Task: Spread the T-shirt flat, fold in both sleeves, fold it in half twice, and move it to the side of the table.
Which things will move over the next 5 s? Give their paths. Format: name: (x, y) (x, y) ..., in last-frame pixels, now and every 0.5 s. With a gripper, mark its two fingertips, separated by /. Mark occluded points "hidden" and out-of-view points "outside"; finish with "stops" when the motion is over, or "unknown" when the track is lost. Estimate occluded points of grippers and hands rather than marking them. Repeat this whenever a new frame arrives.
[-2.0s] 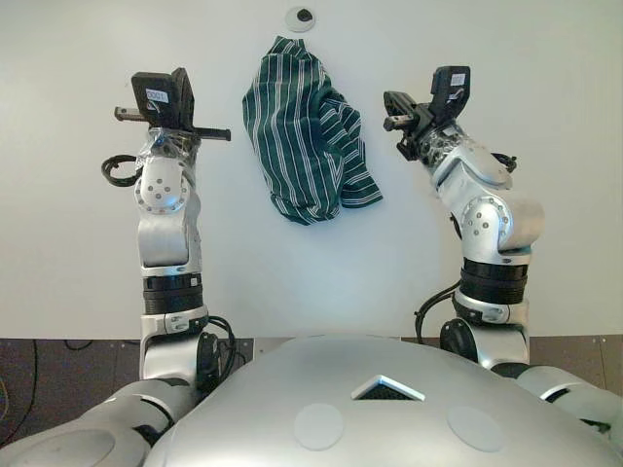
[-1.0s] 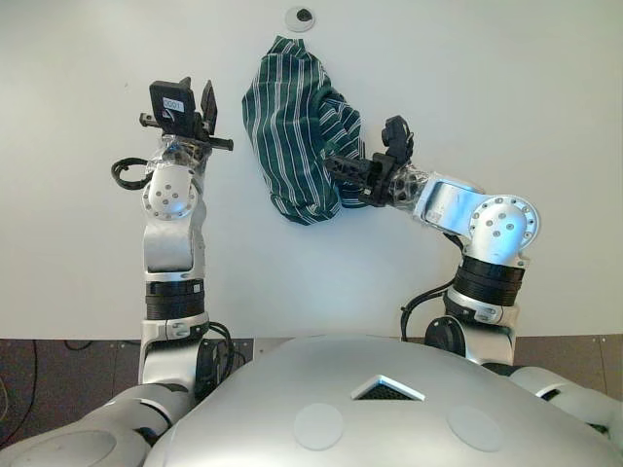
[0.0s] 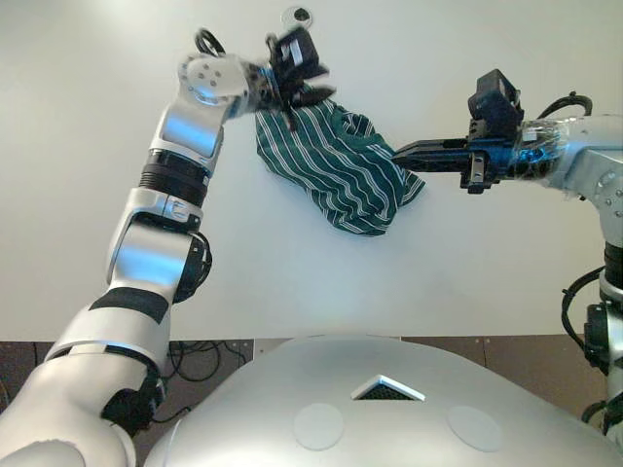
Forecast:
left gripper: (328, 70)/(336, 91) (281, 146)/(283, 166) (253, 118)/(264, 145) (261, 123)/(271, 145) (269, 128)/(278, 144) (277, 133)/(285, 144) (281, 132)/(288, 143) (283, 132)/(291, 146) (290, 144)/(296, 153) (292, 148)/(295, 152) (295, 141)/(301, 150)
right gripper: (393, 156)/(392, 160) (430, 111)/(430, 115) (421, 116)/(421, 120) (417, 122)/(417, 126) (413, 128)/(413, 132) (409, 134)/(409, 138) stops

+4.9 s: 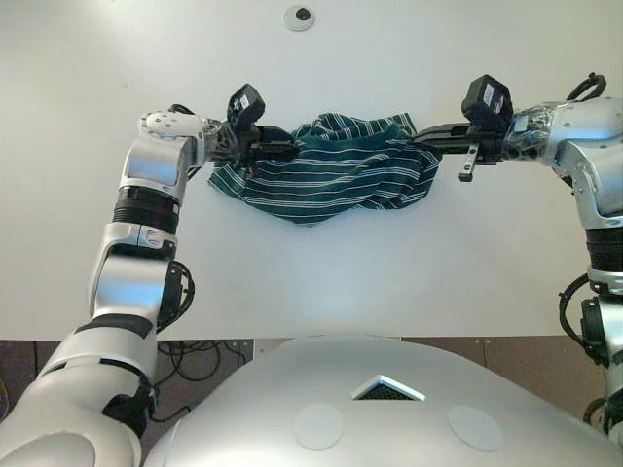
green striped T-shirt: (328, 168) (332, 171) (332, 146) (342, 63) (358, 19) (311, 15) (322, 112) (326, 208) (326, 228) stops
left gripper: (293, 139)/(300, 150) (305, 149)/(308, 152) (273, 88)/(274, 91) outside outside outside (214, 199)/(214, 204) (241, 304)/(237, 316) (280, 172)/(283, 184) (297, 160)/(301, 171) (298, 191)/(300, 199)
right gripper: (410, 138)/(410, 142) (409, 139)/(409, 143) (428, 99)/(428, 103) outside outside outside (437, 210)/(438, 215) (424, 286)/(430, 301) (417, 168)/(417, 170) (400, 141)/(397, 137) (393, 144)/(391, 140)

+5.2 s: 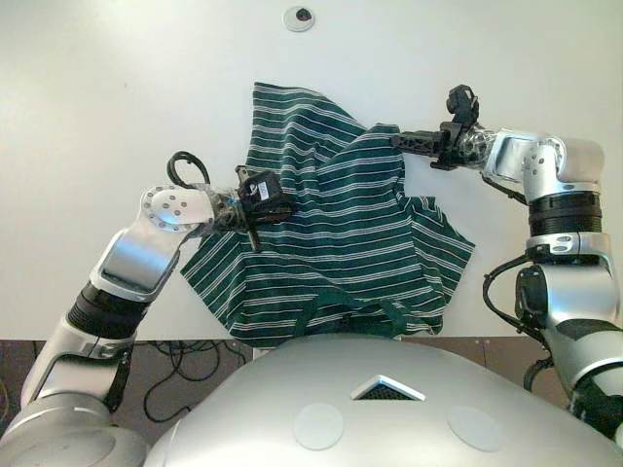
green striped T-shirt: (326, 228) (326, 229) (328, 230) (331, 221) (332, 205) (333, 190) (330, 186) (357, 162) (357, 162) (362, 161) (366, 161)
left gripper: (295, 202)/(296, 209) (297, 209)/(297, 213) (298, 209)/(298, 214) (297, 195)/(298, 200) (295, 160)/(297, 164) (293, 125)/(296, 128) (216, 111)/(220, 115) (211, 174)/(223, 180) (221, 203)/(227, 210) (266, 203)/(268, 208) (300, 196)/(306, 206)
right gripper: (393, 144)/(391, 140) (380, 162)/(378, 162) (391, 187)/(390, 191) (405, 167)/(405, 171) outside outside (386, 148)/(383, 152) (423, 94)/(420, 97) (423, 72)/(418, 75) (437, 100)/(433, 103) (481, 163)/(477, 166)

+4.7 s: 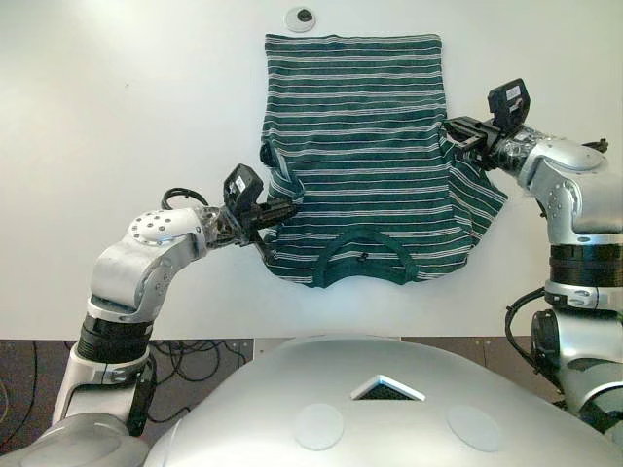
green striped T-shirt: (366, 161) (366, 161) (362, 161) (359, 161) (356, 162) (354, 162) (352, 162) (349, 149) (345, 132) (343, 121) (345, 121)
left gripper: (295, 203)/(297, 208) (303, 192)/(311, 205) (287, 188)/(297, 203) (271, 184)/(283, 202) (265, 189)/(276, 205) (274, 206)/(280, 216) (283, 222)/(283, 227) (276, 178)/(274, 179) (264, 119)/(262, 116) (266, 84)/(264, 80) (287, 84)/(287, 84)
right gripper: (447, 120)/(443, 123) (504, 193)/(500, 196) (468, 191)/(461, 200) (432, 189)/(422, 204) (413, 196)/(403, 212) (418, 217)/(413, 228) (422, 238)/(422, 243) (423, 192)/(423, 193) (423, 129)/(422, 126) (411, 100)/(410, 96) (382, 121)/(381, 121)

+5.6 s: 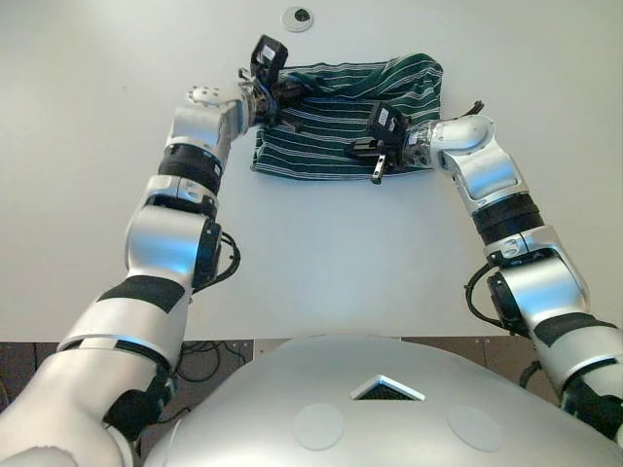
green striped T-shirt: (347, 120) (347, 126) (348, 132) (346, 138) (339, 144) (332, 149) (328, 163) (326, 163) (319, 139) (319, 138) (336, 116)
left gripper: (313, 85)/(314, 90) (295, 103)/(295, 108) (276, 121)/(276, 126) (265, 141)/(265, 149) (266, 164)/(266, 177) (266, 187)/(267, 206) (268, 216)/(269, 229) (263, 213)/(263, 217) (265, 107)/(268, 113) (278, 62)/(283, 68) (226, 32)/(232, 35)
right gripper: (348, 146)/(346, 151) (371, 141)/(370, 146) (395, 136)/(393, 142) (403, 145)/(404, 152) (389, 173)/(394, 184) (375, 202)/(384, 217) (381, 221)/(388, 235) (395, 201)/(396, 210) (372, 109)/(366, 120) (371, 42)/(365, 50) (362, 76)/(357, 84)

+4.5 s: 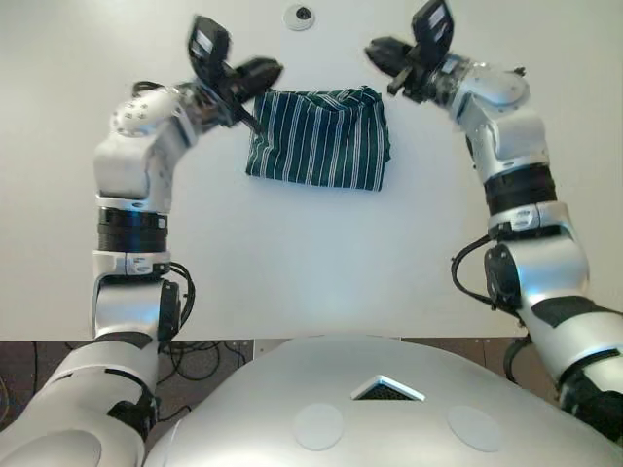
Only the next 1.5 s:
green striped T-shirt: (319, 138) (336, 116) (470, 118) (557, 126)
left gripper: (278, 62)/(283, 68) (226, 32)/(232, 35) (197, 32)/(203, 32) (185, 67)/(191, 66)
right gripper: (371, 42)/(365, 50) (362, 76)/(357, 84) (472, 110)/(466, 117) (504, 82)/(499, 84)

